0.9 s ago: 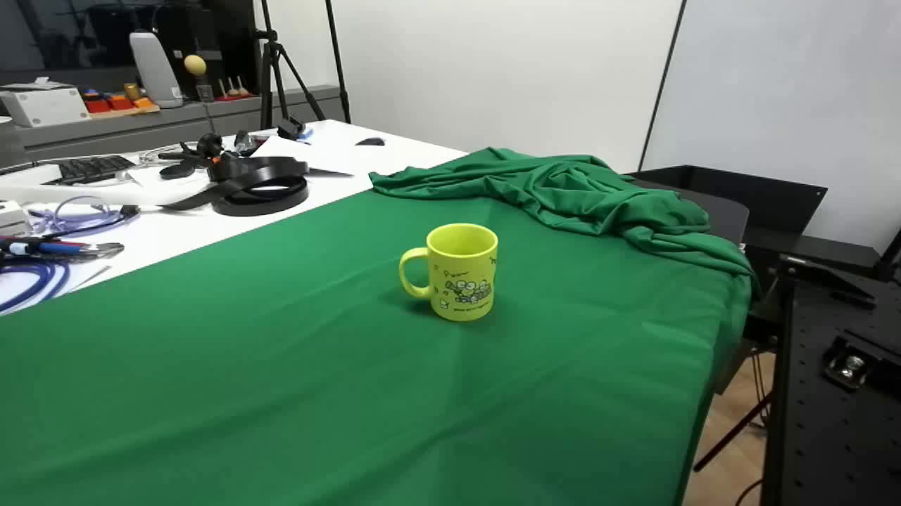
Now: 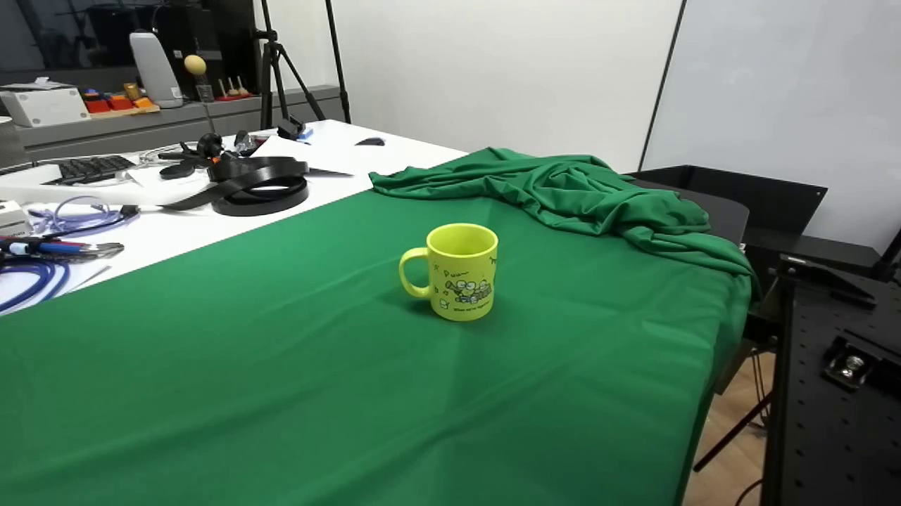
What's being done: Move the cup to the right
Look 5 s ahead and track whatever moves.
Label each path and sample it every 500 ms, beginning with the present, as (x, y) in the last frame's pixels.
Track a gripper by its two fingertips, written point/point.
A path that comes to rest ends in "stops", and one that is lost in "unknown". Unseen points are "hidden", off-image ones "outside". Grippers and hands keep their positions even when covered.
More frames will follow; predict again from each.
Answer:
yellow-green cartoon mug: (455, 271) (455, 271) (455, 271) (455, 271) (455, 271) (455, 271) (455, 271) (455, 271) (452, 273) (447, 270) (451, 227)
gripper: outside outside (454, 90)/(396, 111) (444, 159)/(389, 187) (452, 192)/(399, 223) (445, 203)/(392, 233) (454, 236)/(406, 267) (453, 252)/(410, 283) (441, 269)/(422, 283) (436, 271)/(431, 274) (437, 224)/(432, 227)

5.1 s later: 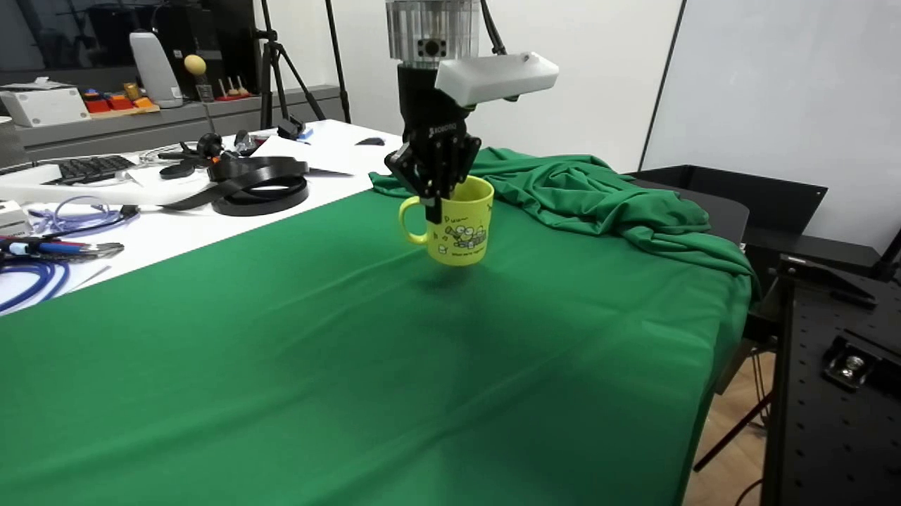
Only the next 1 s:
gripper: (440, 217)/(435, 219) (452, 199)/(447, 200) (432, 217)/(427, 219)

